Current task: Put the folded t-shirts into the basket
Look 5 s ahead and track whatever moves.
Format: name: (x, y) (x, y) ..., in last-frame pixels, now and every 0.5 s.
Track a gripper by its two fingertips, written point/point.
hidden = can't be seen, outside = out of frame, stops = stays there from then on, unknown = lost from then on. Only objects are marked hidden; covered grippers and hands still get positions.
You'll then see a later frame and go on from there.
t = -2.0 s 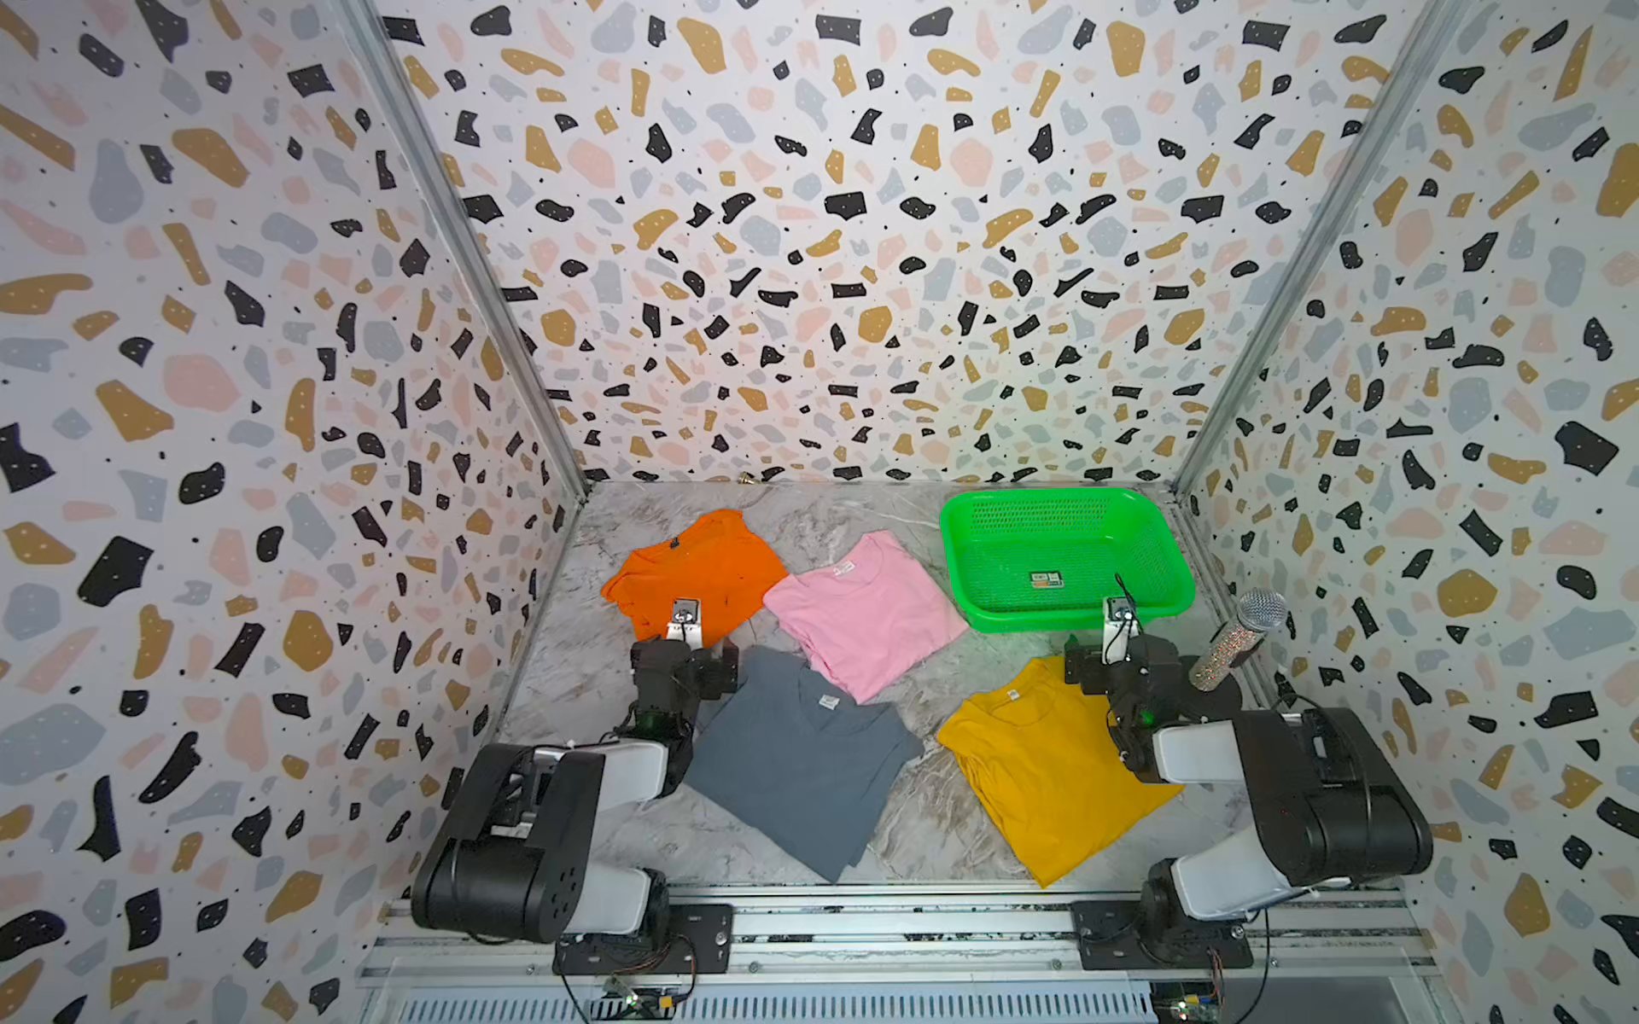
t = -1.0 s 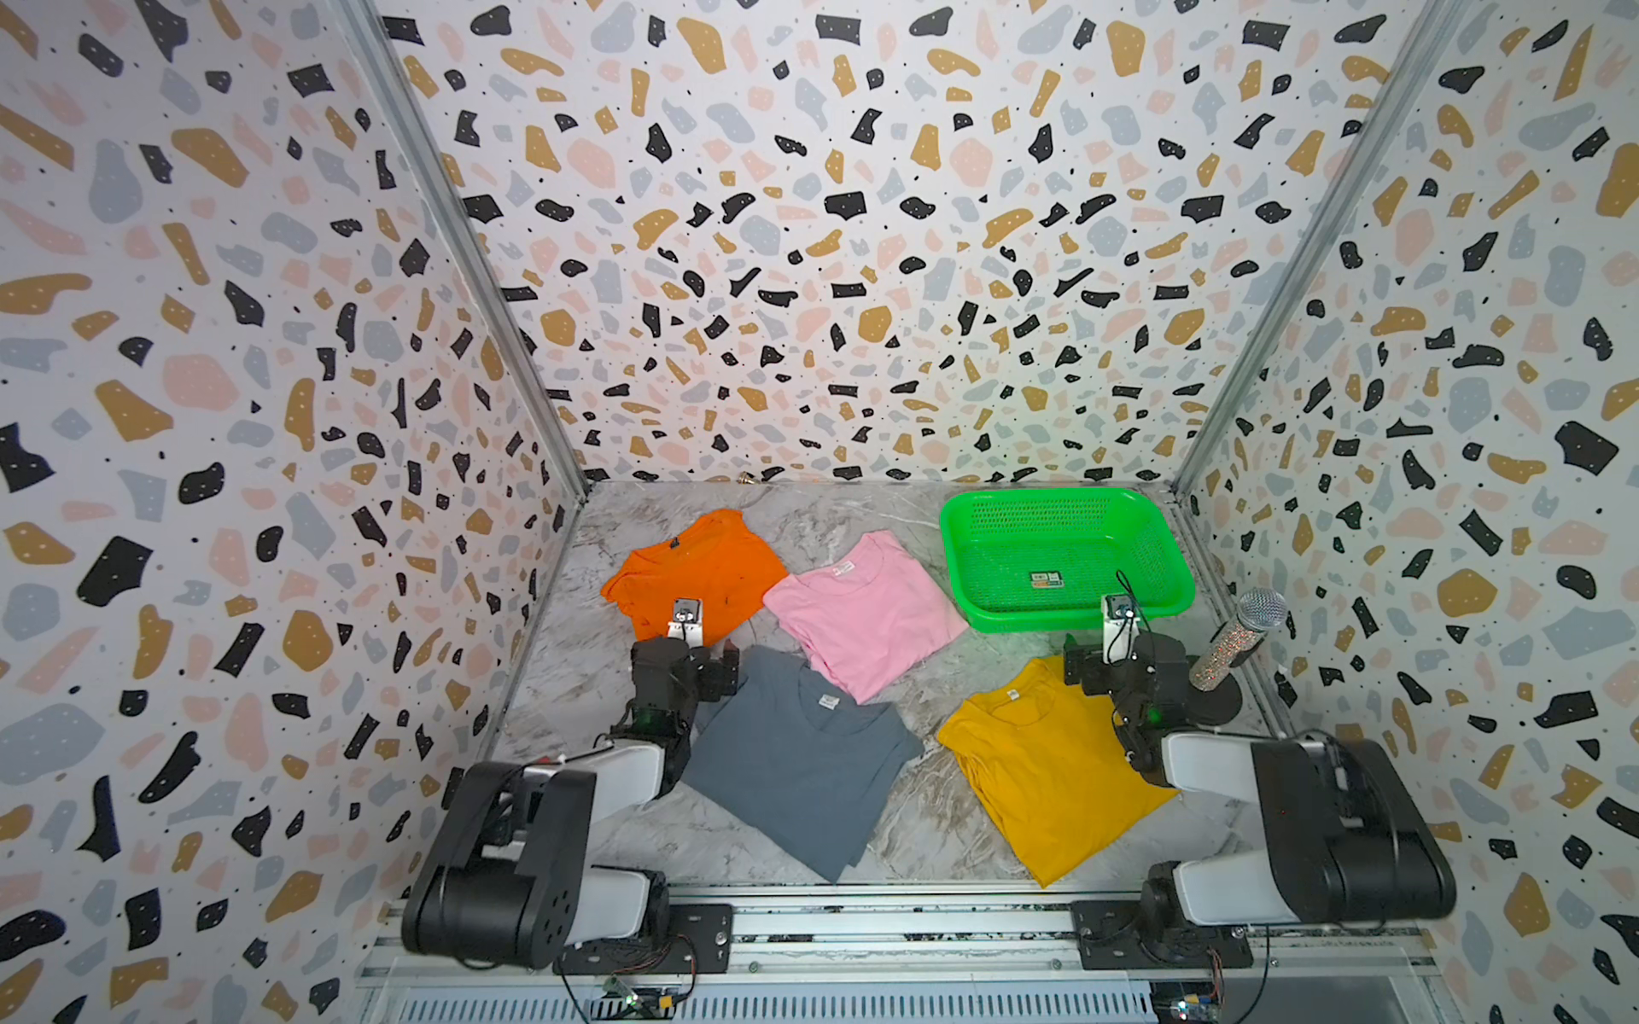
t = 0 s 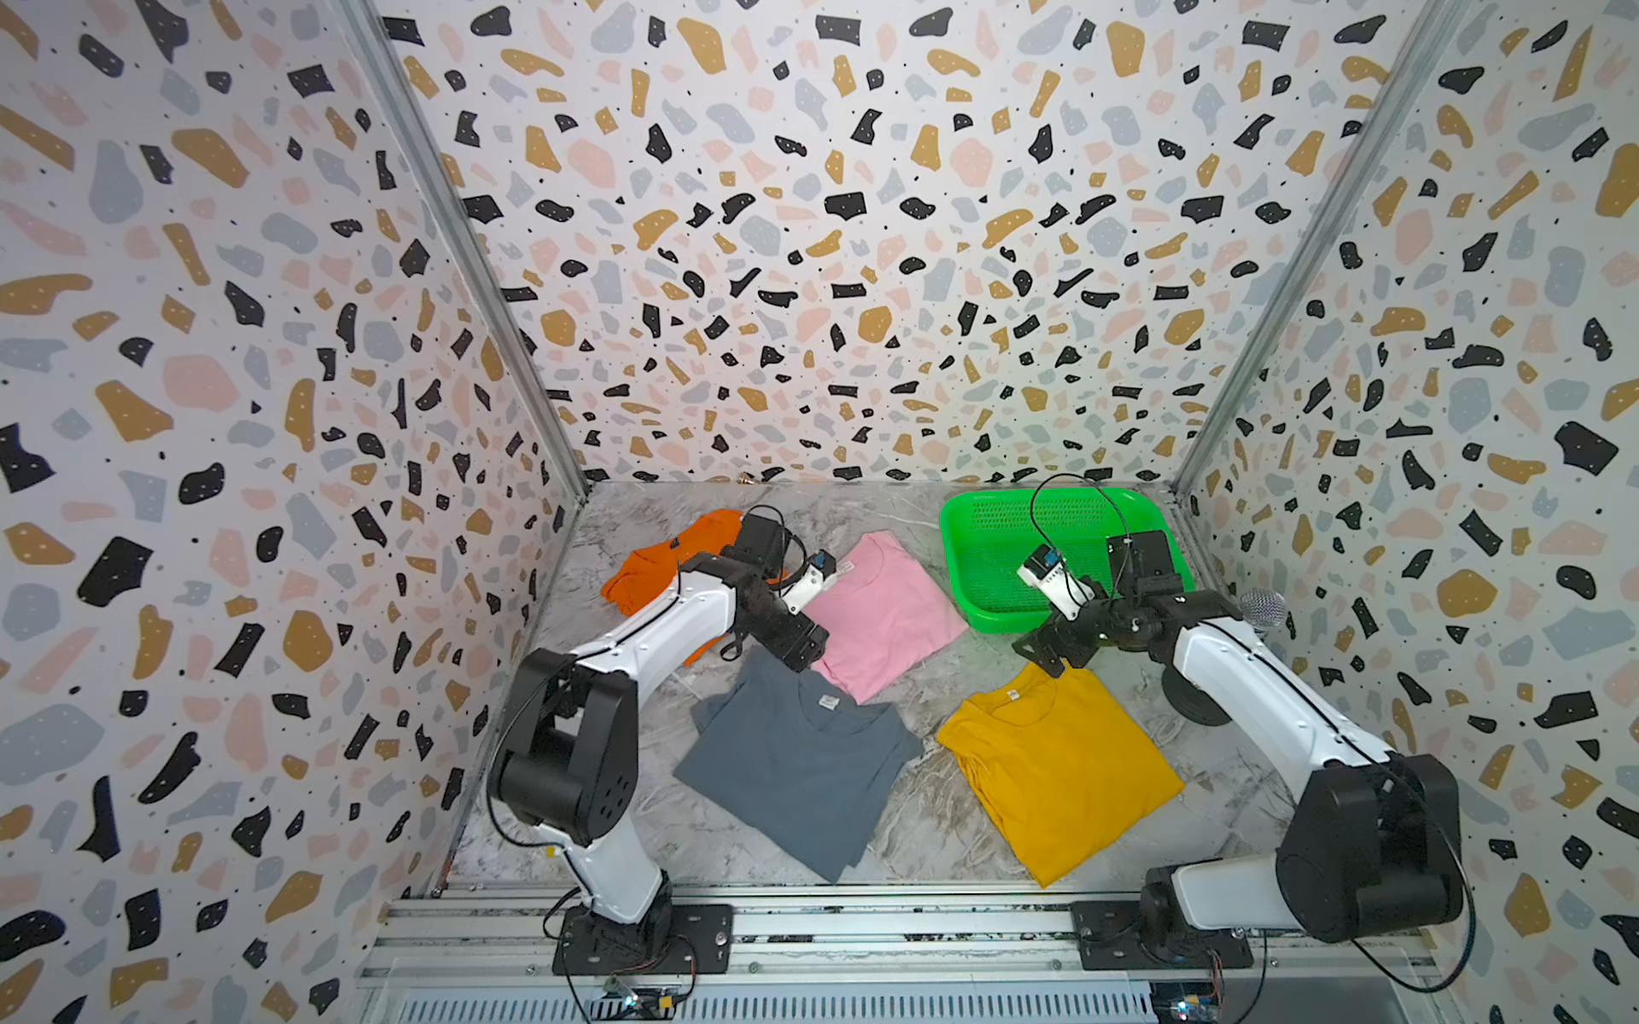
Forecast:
yellow t-shirt: (1060, 763) (1060, 763) (1060, 763) (1060, 763) (1053, 766) (1019, 768) (1019, 768) (1022, 760) (1024, 742) (1035, 660) (1062, 582)
left gripper: (802, 671)/(827, 637) (827, 676)/(853, 640) (935, 744)/(961, 712) (967, 773)/(993, 746) (943, 772)/(968, 752) (912, 750)/(935, 742) (912, 748)/(935, 740) (914, 750)/(935, 740) (917, 737)/(937, 727) (968, 653)/(978, 643) (993, 576)/(1004, 566)
right gripper: (1014, 643)/(1055, 676) (1045, 699)/(1083, 724) (1065, 709)/(1100, 737) (1079, 707)/(1110, 732) (1084, 709)/(1115, 734) (1060, 704)/(1096, 730) (1040, 707)/(1070, 724) (1037, 694)/(1065, 709) (1050, 676)/(1073, 696) (1088, 640)/(1104, 660) (1106, 566)/(1122, 588)

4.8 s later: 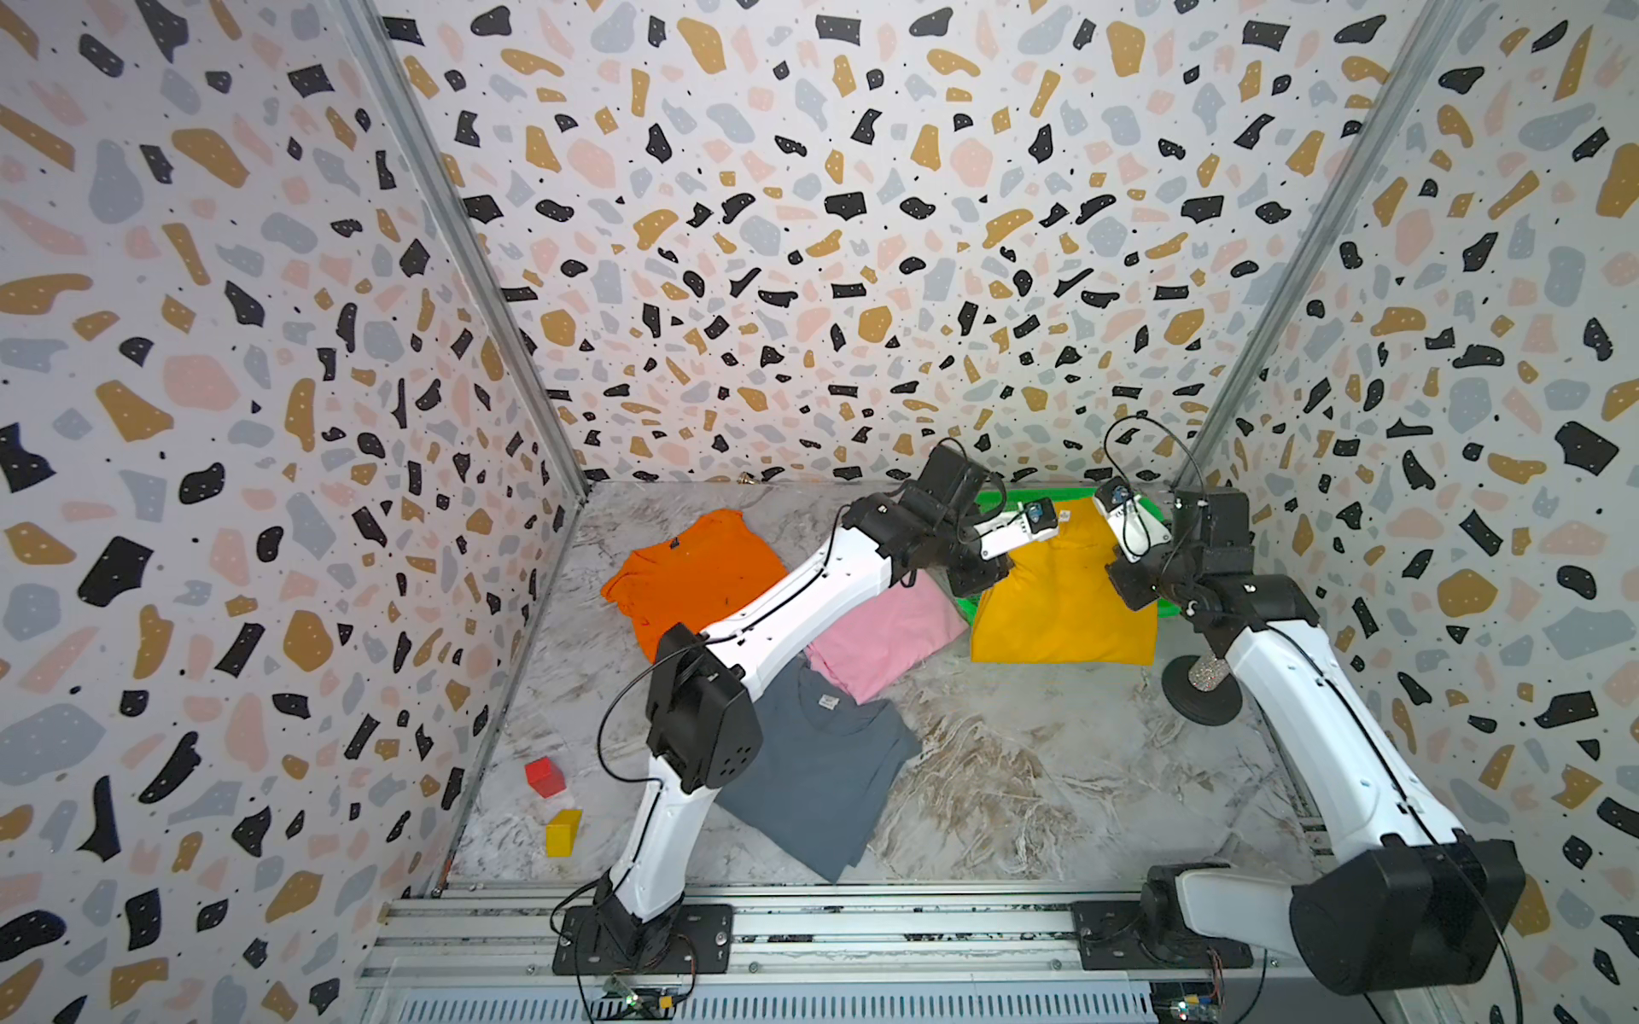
yellow t-shirt: (1063, 586) (1061, 575) (1056, 567) (1048, 564) (1040, 561) stops
grey t-shirt: (799, 758) (799, 758) (799, 758) (799, 758) (799, 758) (799, 758) (797, 758) (764, 761) (739, 761) stops
left gripper: (996, 579)/(1007, 568) (988, 570)/(998, 560) (982, 565)/(993, 556) (980, 564)/(991, 556) (978, 563)/(988, 556) (898, 637)/(921, 624) (811, 718)/(847, 701) (752, 737)/(791, 728) (731, 726)/(768, 717) (794, 649)/(817, 622) (802, 636)/(815, 616)
right gripper: (1111, 573)/(1127, 596) (1096, 550)/(1112, 571) (1086, 537)/(1102, 558) (1081, 536)/(1098, 557) (1076, 535)/(1094, 556) (1062, 584)/(1090, 607) (1045, 640)/(1083, 666) stops

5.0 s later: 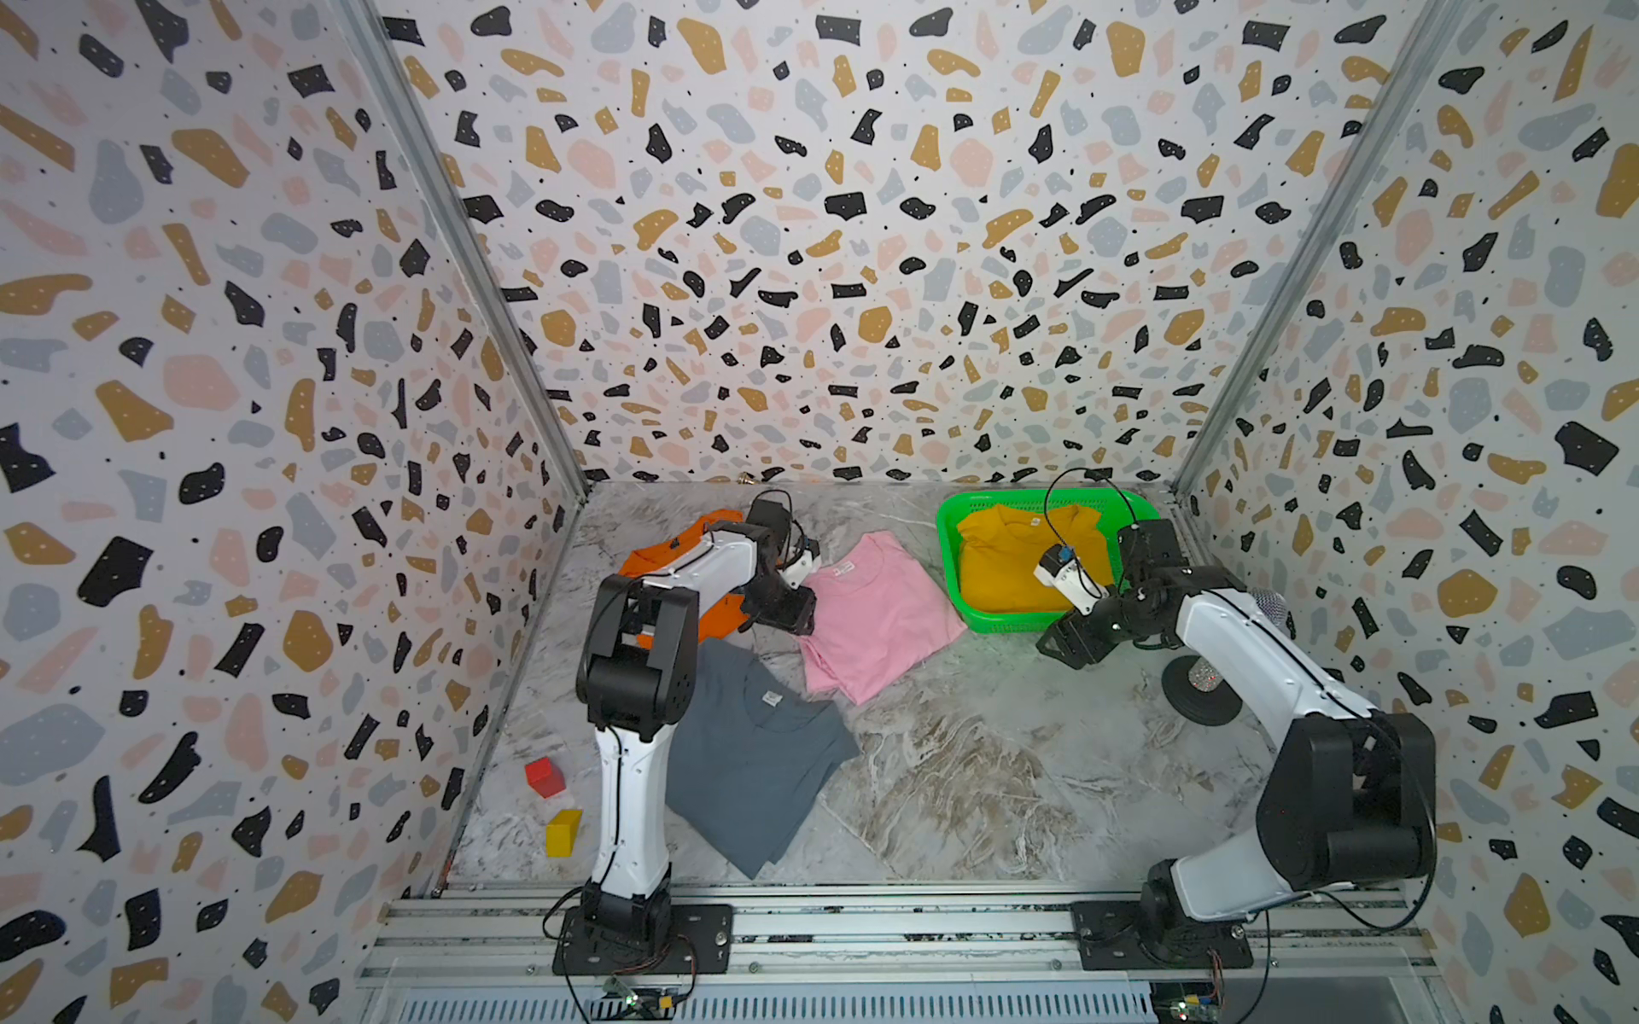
pink t-shirt: (873, 617) (886, 630) (933, 743) (937, 780) (932, 782) (932, 781) (940, 776) (957, 736) (987, 679) (1034, 618) (1059, 581)
left gripper: (802, 635)/(814, 614) (812, 653)/(827, 632) (846, 742)/(864, 729) (849, 749)/(873, 740) (847, 724)/(875, 709) (858, 719)/(881, 701) (869, 719)/(885, 707) (888, 688)/(901, 677) (922, 645)/(933, 635) (974, 588)/(984, 578) (999, 546)/(1011, 534)
right gripper: (1037, 643)/(1076, 668) (1037, 645)/(1076, 668) (1039, 645)/(1078, 670) (1033, 673)/(1072, 696) (1022, 716)/(1060, 735) (1012, 736)/(1043, 751) (1012, 728)/(1038, 742) (1034, 697)/(1055, 717) (1069, 666)/(1087, 687) (1106, 611)/(1126, 633) (1116, 551)/(1135, 574)

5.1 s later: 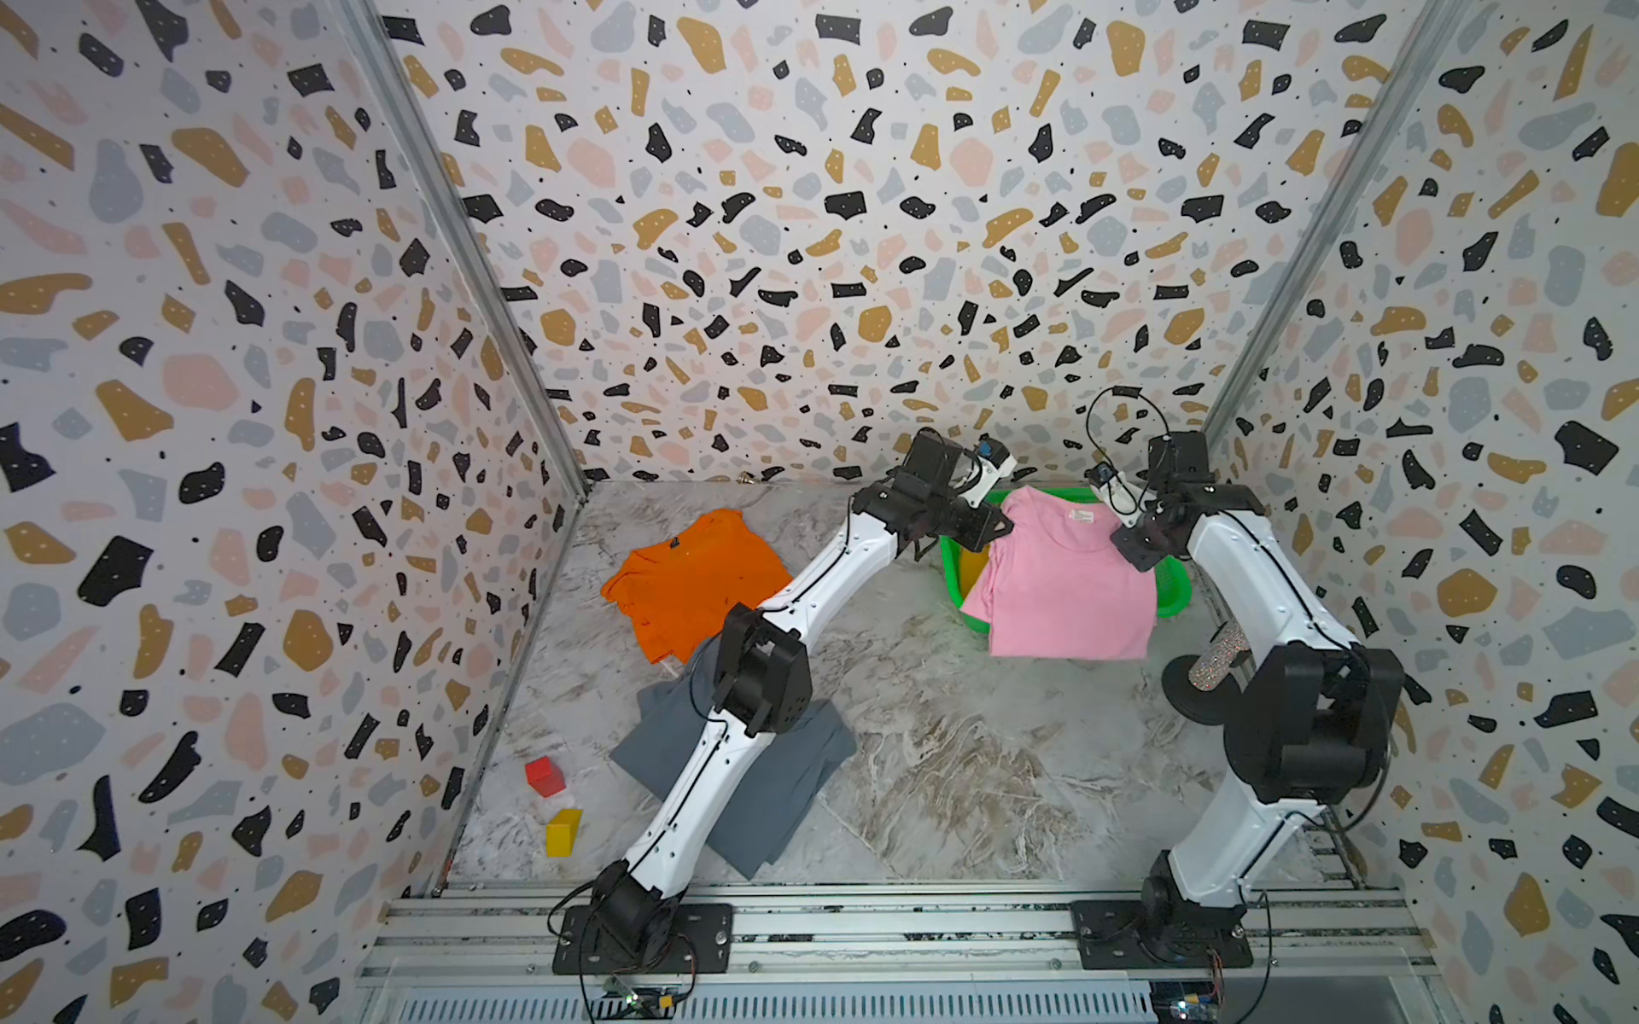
yellow t-shirt: hidden (1035, 558) (1035, 558) (1035, 558) (1035, 558) (1028, 559) (996, 562) (973, 558) stops
pink t-shirt: (1060, 576) (1053, 563) (1044, 561) (1042, 561) (1042, 561) (1033, 562) (998, 564) (975, 558) stops
grey t-shirt: (738, 755) (738, 755) (738, 755) (738, 755) (738, 755) (738, 755) (738, 755) (739, 756) (766, 756) (841, 754) (876, 757)
green plastic basket: (1063, 556) (1063, 556) (1063, 556) (1063, 556) (1063, 556) (1055, 558) (1016, 564) (991, 558) stops
left gripper: (999, 540)/(1012, 527) (973, 568)/(991, 548) (967, 566)/(987, 544) (949, 551)/(978, 522) (836, 589)/(863, 552) (747, 677)/(773, 638) (702, 736)/(735, 699) (714, 788)/(755, 765) (793, 796)/(831, 776) (890, 761)/(921, 743) (886, 713)/(917, 695)
right gripper: (1114, 538)/(1132, 561) (1088, 548)/(1106, 568) (1082, 541)/(1102, 562) (1087, 528)/(1116, 557) (1002, 601)/(1041, 621) (940, 633)/(981, 643) (903, 625)/(944, 635) (901, 630)/(944, 642) (1004, 652)/(1049, 674) (1045, 692)/(1089, 716) (1015, 712)/(1059, 731)

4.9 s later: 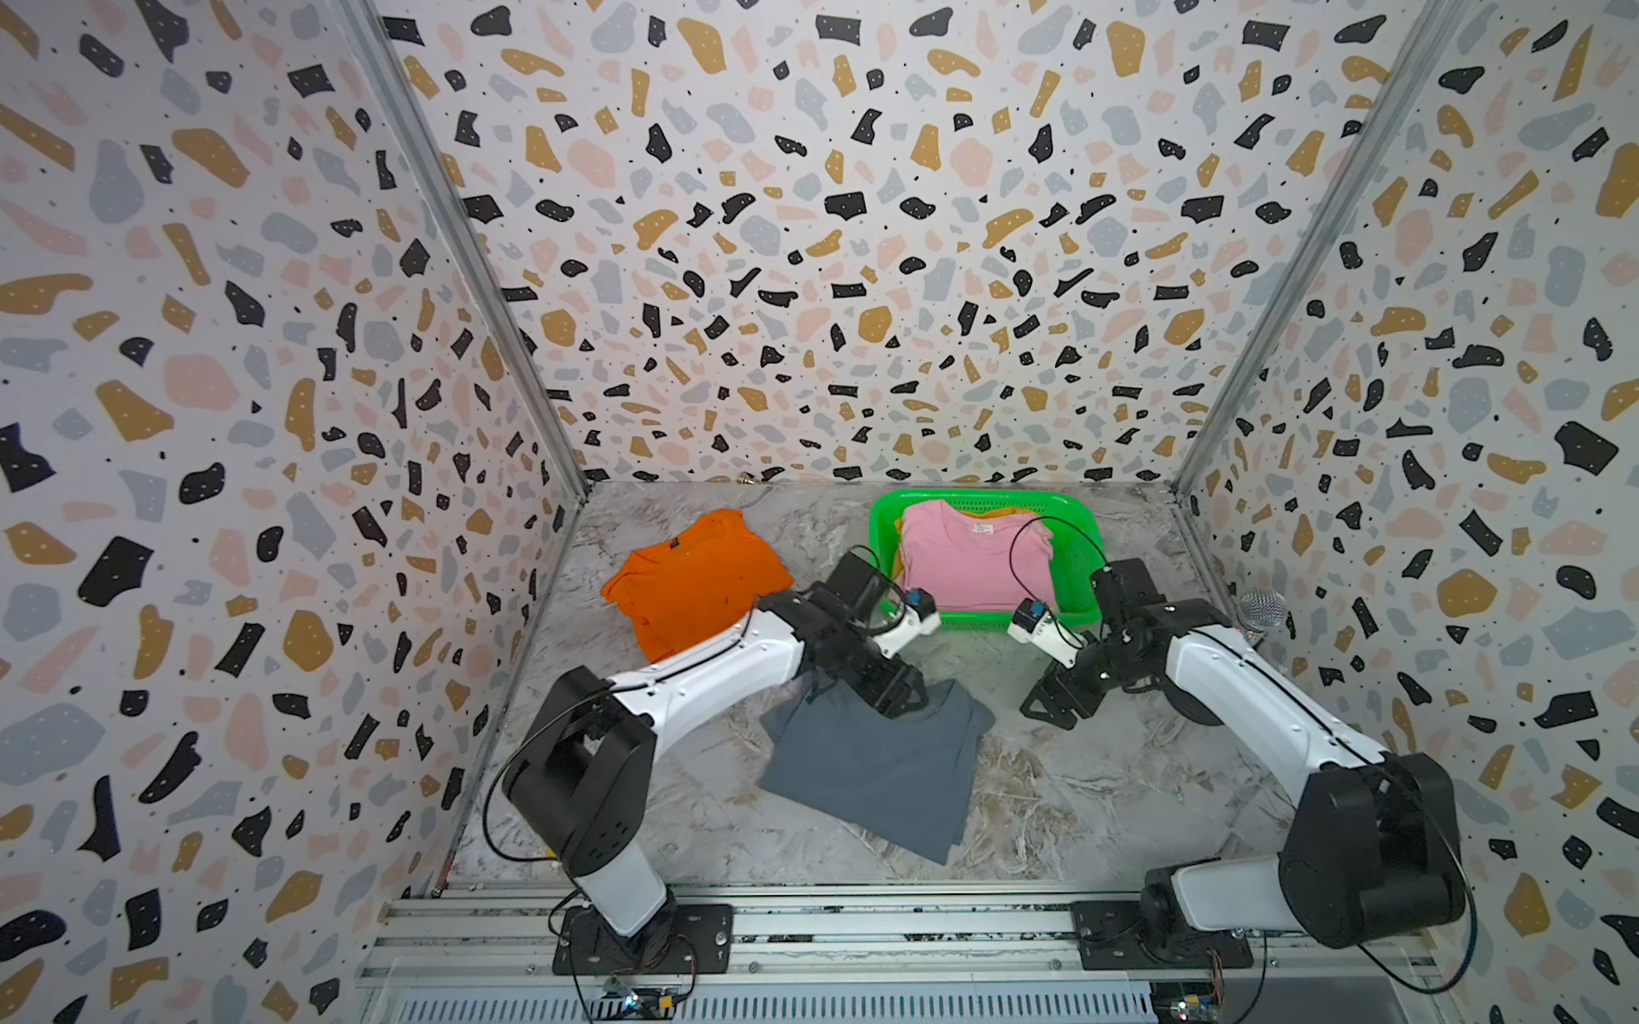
grey t-shirt: (876, 758) (874, 756) (873, 754) (880, 745) (915, 721) (964, 669) (1003, 601) (992, 569) (980, 559) stops
left gripper: (894, 717)/(927, 699) (854, 698)/(877, 680) (825, 684)/(839, 667) (829, 685)/(841, 672) (851, 673)/(862, 663) (896, 630)/(908, 621) (938, 565)/(948, 557) (921, 535)/(932, 525) (915, 532)/(925, 522) (901, 538)/(922, 517) (867, 524)/(889, 494)
right gripper: (1022, 709)/(1068, 730) (986, 722)/(1021, 738) (960, 729)/(985, 742) (963, 712)/(988, 724) (999, 684)/(1021, 701) (1049, 646)/(1069, 665) (1069, 573)/(1089, 591) (1045, 534)/(1066, 551) (1030, 529)/(1050, 547) (1027, 527)/(1058, 550) (1027, 508)/(1060, 535)

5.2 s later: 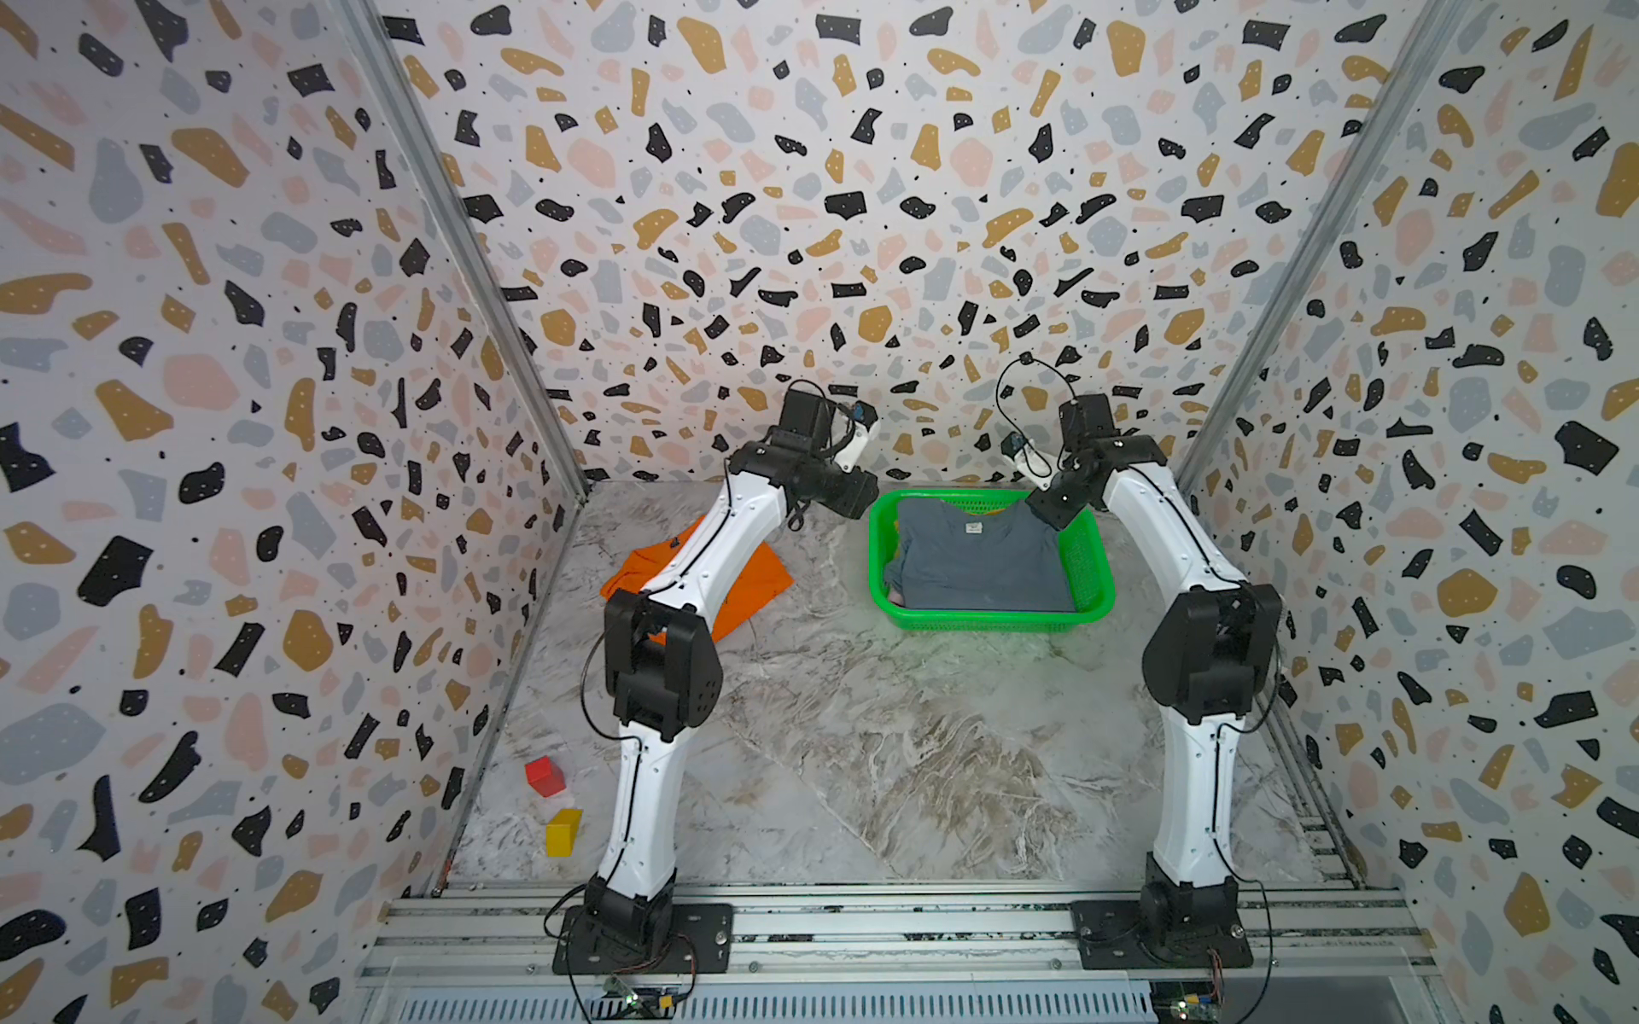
orange t-shirt: (694, 581) (694, 581) (694, 581) (700, 588) (705, 629) (733, 694) (796, 735) (863, 743) (875, 749) (896, 752) (917, 750)
left gripper: (855, 520)/(878, 486) (797, 570)/(819, 539) (716, 590)/(734, 557) (703, 613)/(721, 586) (714, 668)/(736, 642) (756, 741)/(783, 717) (817, 786)/(853, 773) (852, 791)/(892, 784) (841, 755)/(876, 745) (855, 735)/(890, 739) (853, 694)/(896, 707)
right gripper: (1027, 502)/(1060, 530) (1002, 541)/(1032, 564) (980, 542)/(1015, 568) (1011, 609)/(1047, 633) (1042, 675)/(1083, 706) (1060, 667)/(1098, 698) (1078, 658)/(1114, 691) (1093, 653)/(1126, 691) (1088, 653)/(1122, 691) (1085, 655)/(1119, 692) (1073, 663)/(1106, 694)

